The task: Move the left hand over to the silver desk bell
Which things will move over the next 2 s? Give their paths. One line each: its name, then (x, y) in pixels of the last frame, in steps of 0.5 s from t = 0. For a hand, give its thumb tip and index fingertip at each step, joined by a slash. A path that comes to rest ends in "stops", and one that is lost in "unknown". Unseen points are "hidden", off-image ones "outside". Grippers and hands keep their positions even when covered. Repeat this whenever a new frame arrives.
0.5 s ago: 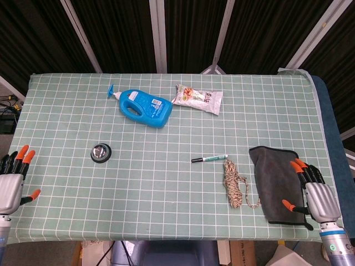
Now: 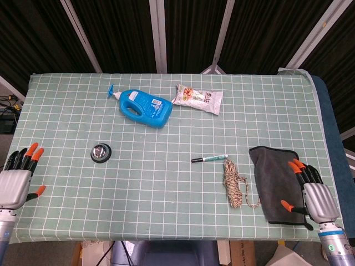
left robot hand: (44, 187)/(43, 149) (72, 167)/(80, 137) (89, 163)/(99, 141) (87, 168)/(98, 145) (90, 161)/(99, 137)

